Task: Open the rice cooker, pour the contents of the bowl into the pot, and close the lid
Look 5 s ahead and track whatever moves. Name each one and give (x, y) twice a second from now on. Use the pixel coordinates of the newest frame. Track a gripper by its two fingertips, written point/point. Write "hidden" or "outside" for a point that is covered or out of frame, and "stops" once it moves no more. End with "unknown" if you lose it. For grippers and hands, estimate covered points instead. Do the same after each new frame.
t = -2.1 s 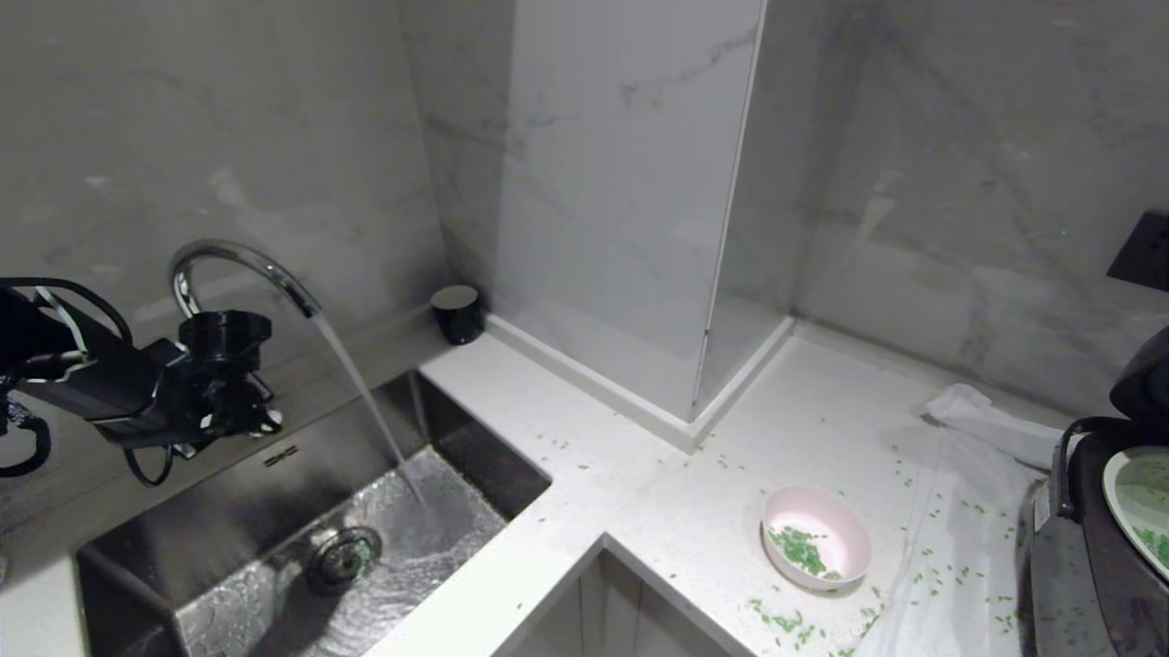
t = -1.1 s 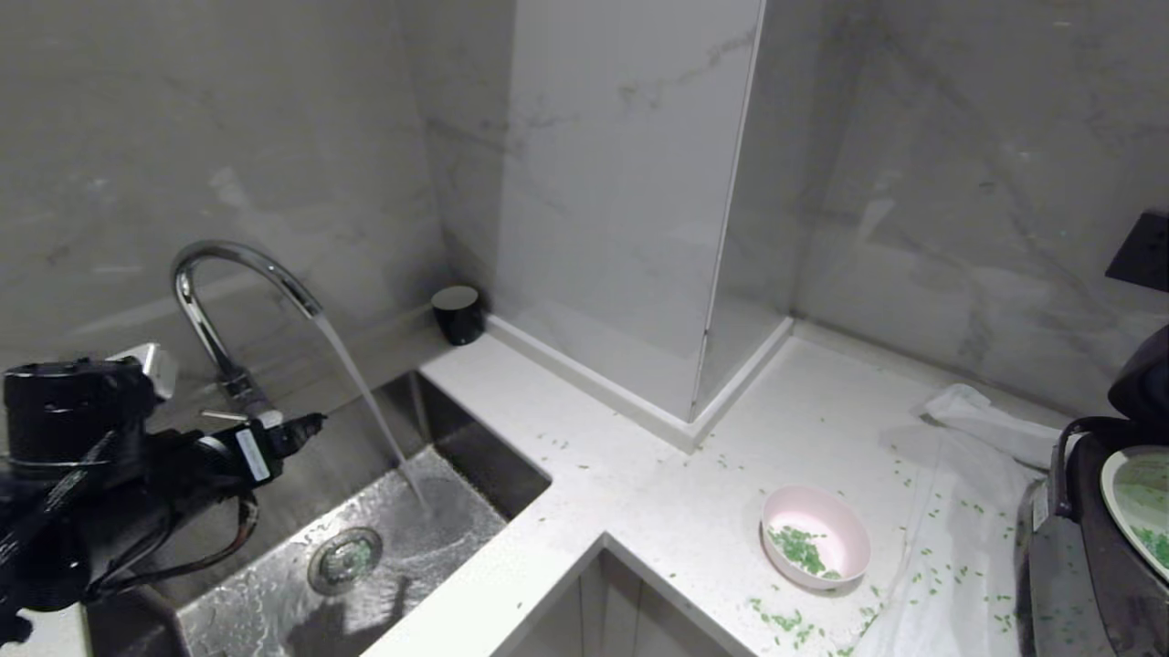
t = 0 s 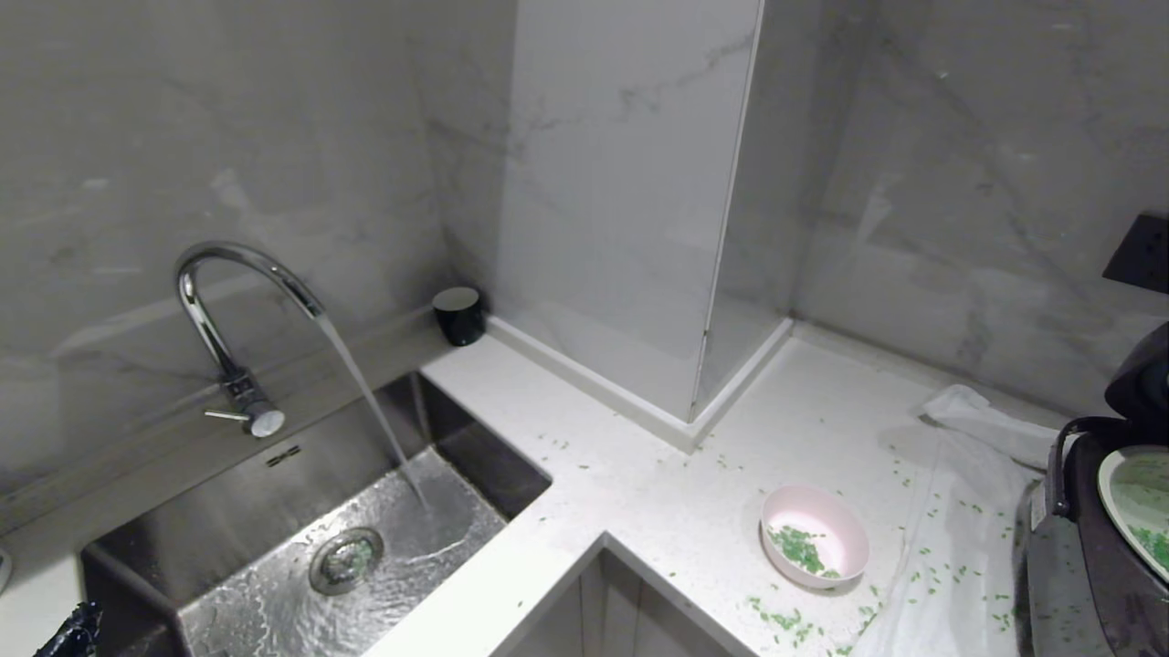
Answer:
robot's left gripper: outside/(85, 613) outside/(70, 626) outside outside outside outside stops
robot's right gripper: outside outside outside outside outside outside outside (977, 475)/(978, 476) (874, 549)/(876, 550) (804, 563)/(828, 566) (765, 546)/(825, 550)

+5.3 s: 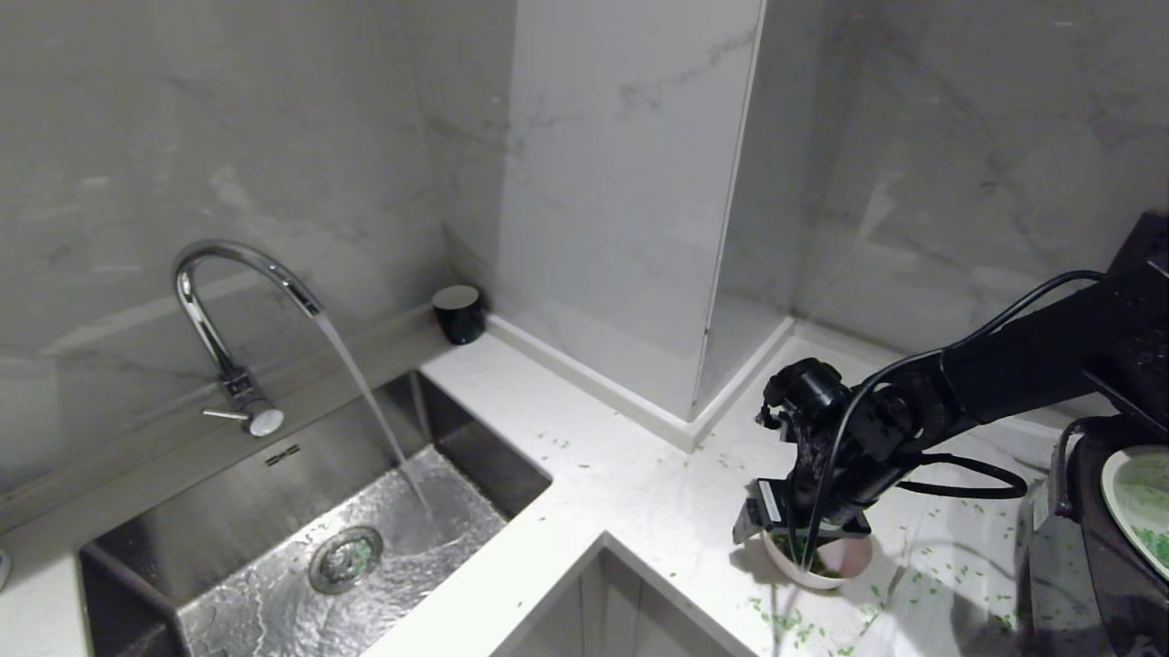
pink bowl: (815, 538) (816, 539) (820, 543) (813, 539) (758, 505) (719, 495) (683, 489) stops
robot's right gripper: (738, 542)/(806, 544) (730, 542)/(791, 543) (769, 549)/(771, 549) (765, 538)/(766, 538) (712, 502)/(713, 502) (661, 483)/(663, 482) (638, 495)/(639, 495) (649, 449)/(651, 449) (713, 396)/(715, 397) (878, 390)/(880, 390) (1150, 430)/(1153, 430)

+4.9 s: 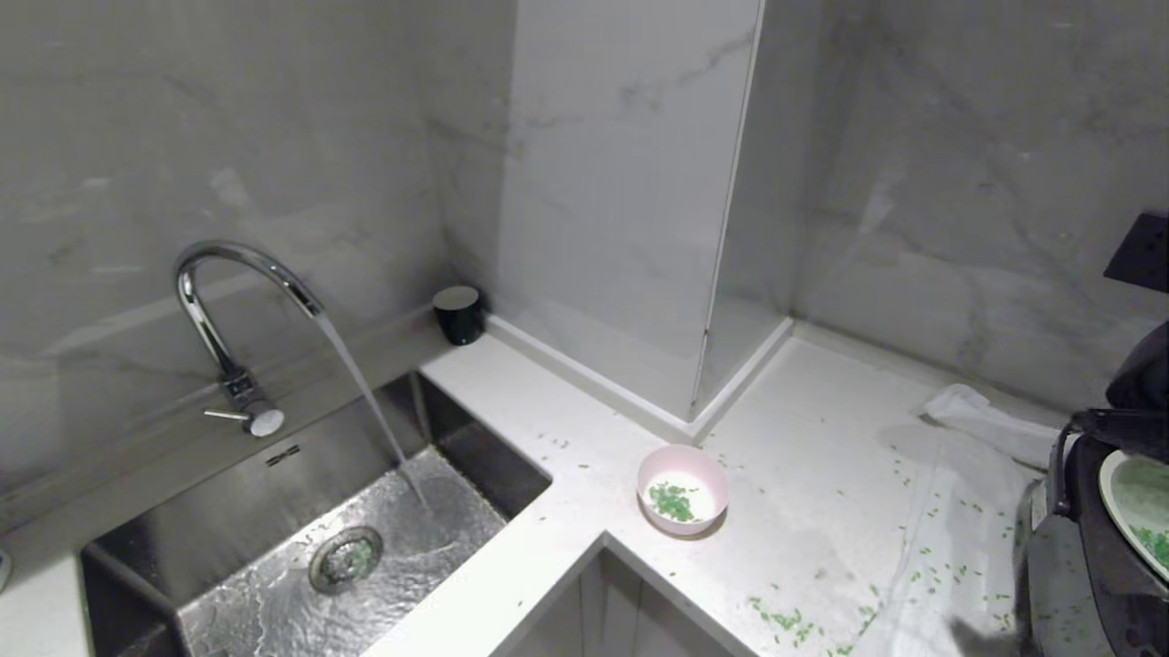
robot's left gripper: outside outside outside outside outside (111, 441)/(223, 470) (352, 404)/(446, 420) (486, 422)/(577, 436) (566, 443)/(649, 458) (598, 454)/(677, 469) (602, 470)/(676, 485)
robot's right gripper: (1075, 423)/(1077, 423) outside outside outside outside stops

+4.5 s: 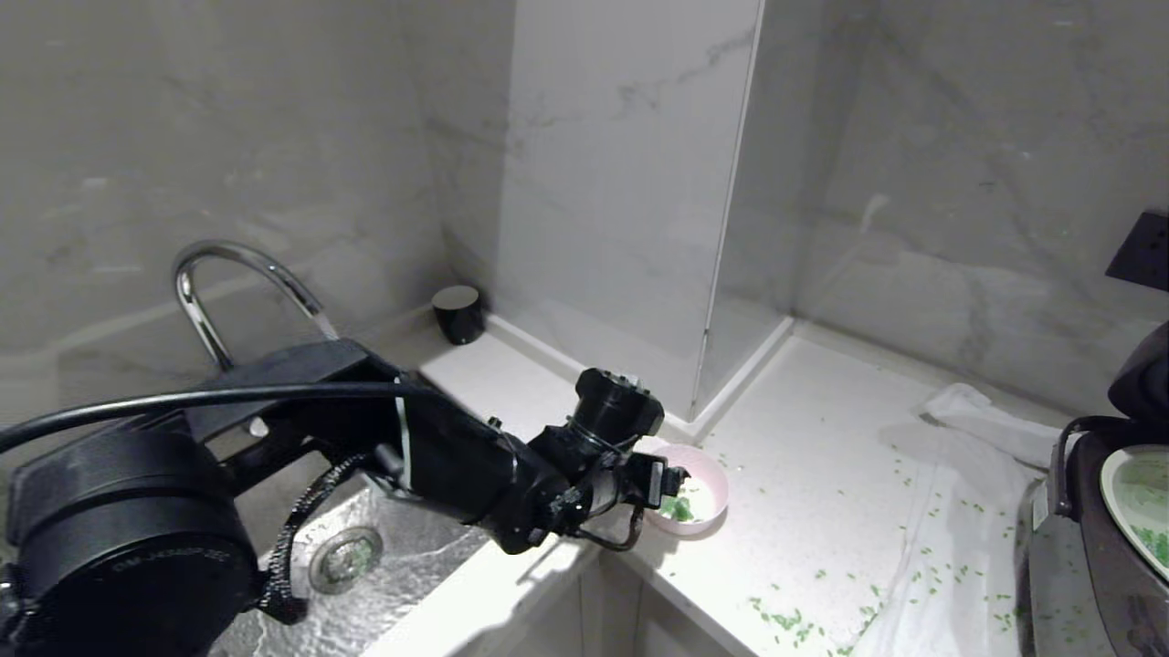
pink bowl: (683, 491) (683, 491) (683, 493) (683, 497) (680, 501) (663, 500) (617, 495) (552, 484) (480, 463) (409, 441) (380, 431)
robot's left gripper: (599, 455)/(677, 470) (602, 471)/(676, 486) (603, 476)/(676, 492) (623, 480)/(657, 488) (636, 485)/(639, 486) (618, 478)/(622, 478) (577, 476)/(580, 476) (495, 474)/(498, 473) (386, 448)/(389, 447) (345, 449)/(348, 447) (334, 439)/(337, 437)

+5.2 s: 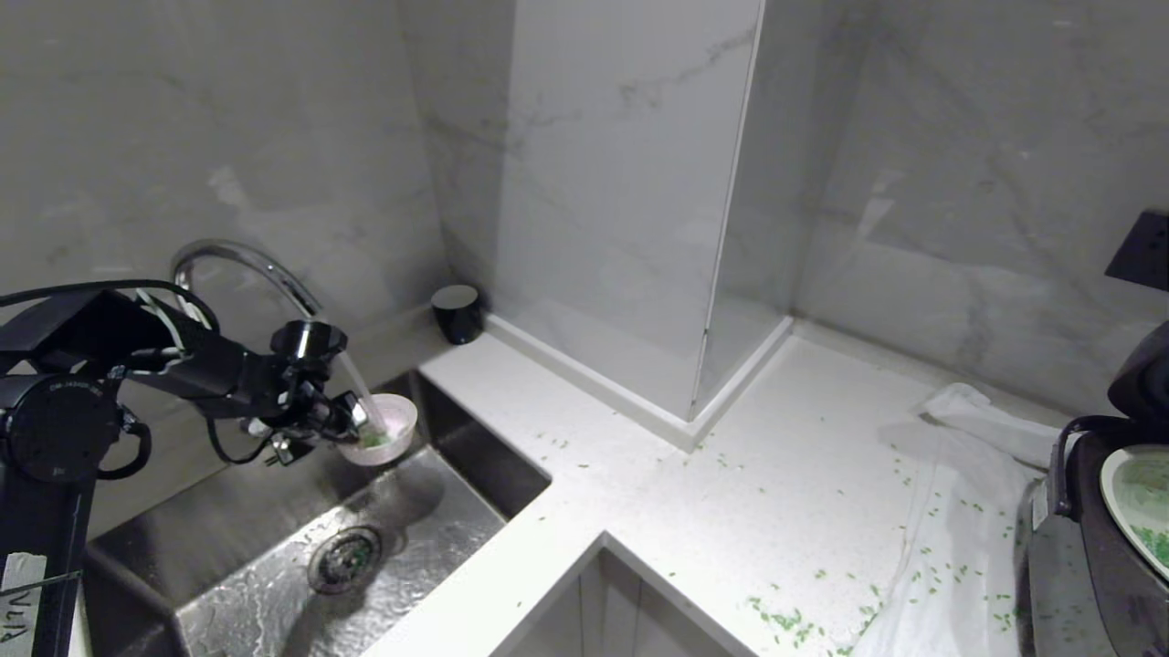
pink bowl: (376, 429) (375, 439) (386, 441) (395, 438) (400, 431) (451, 436) (540, 441) (605, 441) (616, 453) (619, 459) (620, 463)
robot's left gripper: (335, 440)/(338, 438) (336, 448)/(339, 446) (349, 449)/(351, 447) (357, 448)/(359, 446) (359, 441)/(362, 440) (402, 436)/(405, 434) (496, 438)/(499, 437) (564, 432)/(567, 431) (578, 444)/(581, 443) (570, 459)/(603, 451) (544, 434)/(603, 419)

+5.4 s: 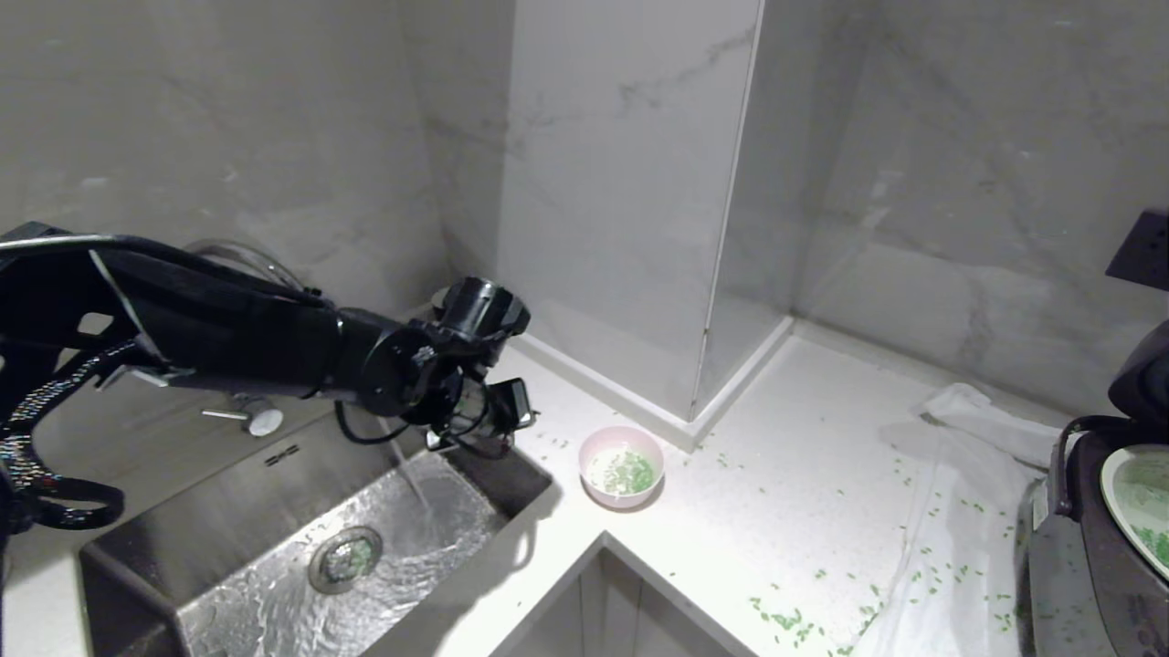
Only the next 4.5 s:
robot's left gripper: (472, 432)/(529, 416) (359, 424)/(362, 424) (310, 450)/(312, 449) (252, 455)/(255, 454) (236, 444)/(239, 443) (228, 410)/(230, 409) (214, 407)/(217, 406) (230, 414)/(232, 412) (243, 426)/(245, 425) (232, 421)/(234, 420)

